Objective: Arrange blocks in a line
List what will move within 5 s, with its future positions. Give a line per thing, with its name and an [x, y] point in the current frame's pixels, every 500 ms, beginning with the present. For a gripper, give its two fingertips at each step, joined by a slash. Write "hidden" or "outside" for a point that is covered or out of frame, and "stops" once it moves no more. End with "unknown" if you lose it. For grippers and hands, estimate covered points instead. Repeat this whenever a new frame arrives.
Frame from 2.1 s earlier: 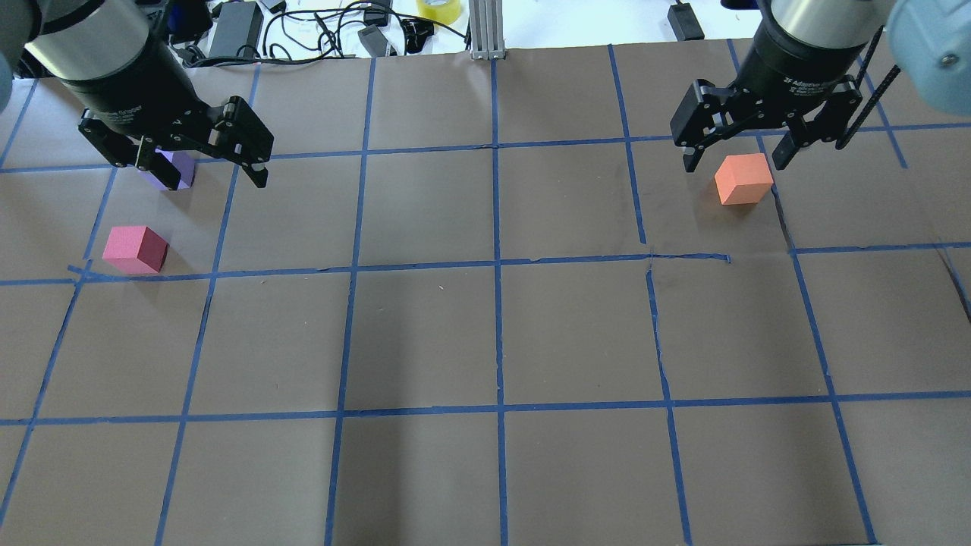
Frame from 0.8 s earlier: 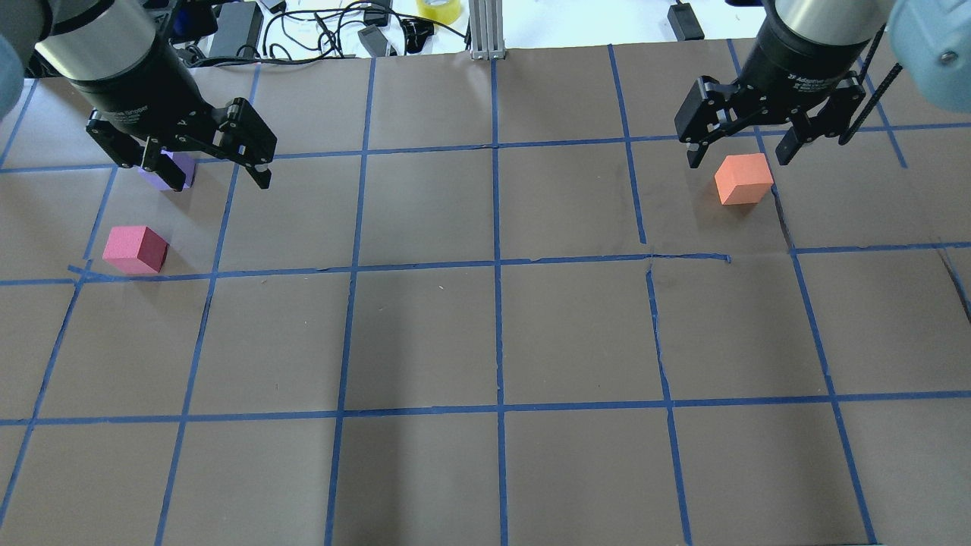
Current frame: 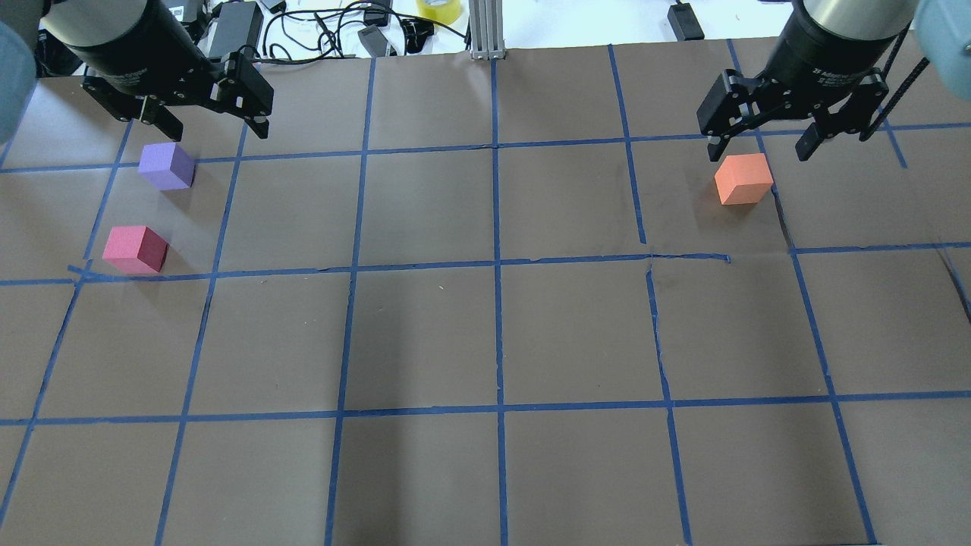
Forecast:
orange block: [743, 179] [743, 179] [743, 179] [743, 179] [743, 179] [743, 179] [743, 179] [743, 177] [742, 176] [692, 168] [609, 158]
robot's right gripper: [715, 154]/[796, 154] [728, 150]/[805, 144] [752, 136]/[818, 124] [743, 138]/[799, 123] [734, 156]/[786, 146] [728, 158]/[779, 151] [724, 164]/[774, 157] [721, 172]/[769, 166] [726, 172]/[756, 169] [686, 152]/[719, 152] [568, 149]/[602, 153]

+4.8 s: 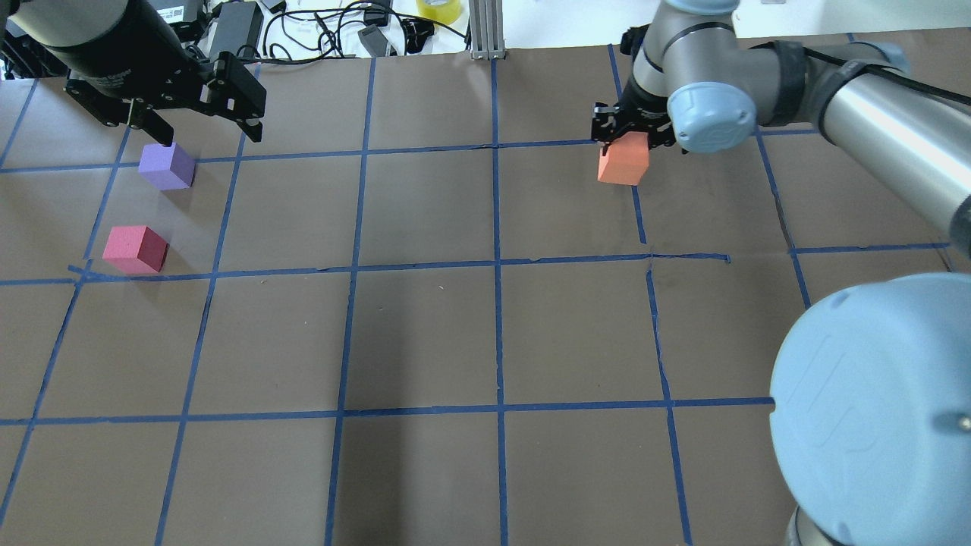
orange block: [624, 158] [577, 161] [503, 179] [463, 196] [459, 201] stops
robot's left gripper: [174, 140]/[256, 134] [174, 140]/[255, 135] [175, 142]/[255, 136] [174, 141]/[255, 135] [172, 141]/[254, 135] [173, 141]/[254, 135] [174, 143]/[255, 138] [245, 151]/[317, 137] [389, 166]/[449, 157] [428, 188]/[480, 182] [435, 201]/[483, 195]
robot's right gripper: [612, 150]/[645, 152] [511, 158]/[544, 162] [461, 174]/[494, 176] [449, 192]/[481, 192] [438, 188]/[489, 190] [462, 162]/[517, 164] [547, 117]/[611, 118] [625, 136]/[696, 132] [647, 164]/[723, 158] [663, 162]/[741, 152] [645, 158]/[723, 152]

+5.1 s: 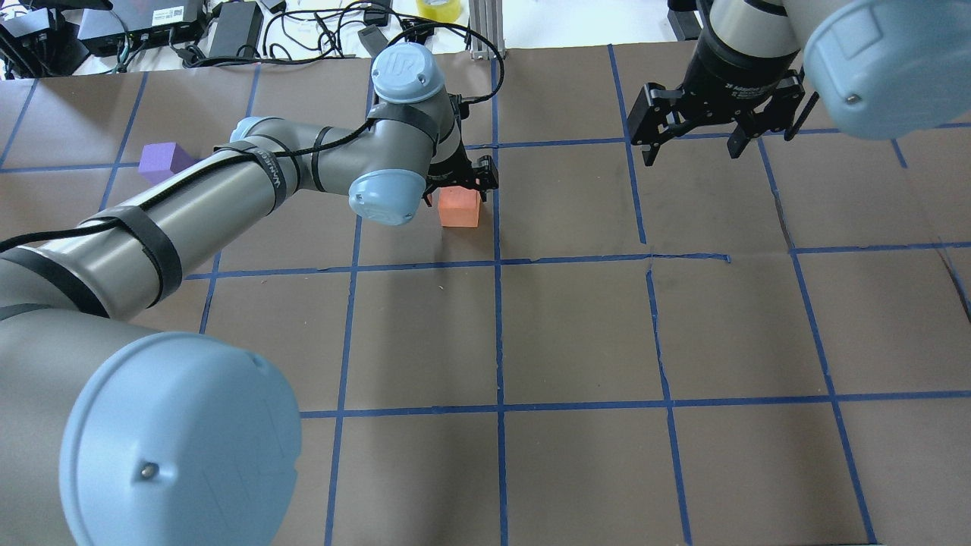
orange block: [458, 205] [438, 183] [358, 147] [195, 165] [116, 173] [119, 175] [131, 177] [124, 186] [129, 193] [135, 200] [141, 207]
robot's left gripper: [436, 202]/[483, 197] [429, 179]/[460, 175] [328, 143]/[361, 135] [188, 164]/[221, 156] [97, 177]/[129, 173] [107, 175]/[137, 172] [123, 179]/[150, 176] [114, 187]/[141, 184] [119, 194]/[146, 190] [126, 203]/[152, 199] [134, 213]/[160, 208]
robot's right gripper: [639, 158]/[716, 153] [628, 157]/[705, 155] [641, 174]/[721, 172] [652, 184]/[734, 181] [664, 185]/[747, 180] [664, 186]/[747, 181] [661, 185]/[744, 180] [664, 183]/[746, 178] stops

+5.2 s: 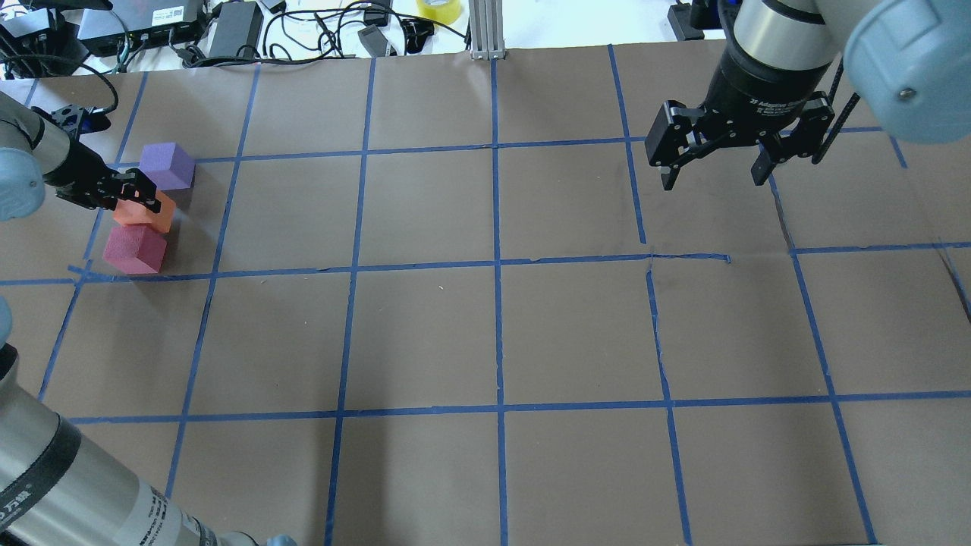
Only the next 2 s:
robot's left gripper: [135, 214]/[160, 210] [136, 213]/[161, 209] [138, 216]/[164, 212] [141, 222]/[167, 217] [112, 210]/[158, 203]

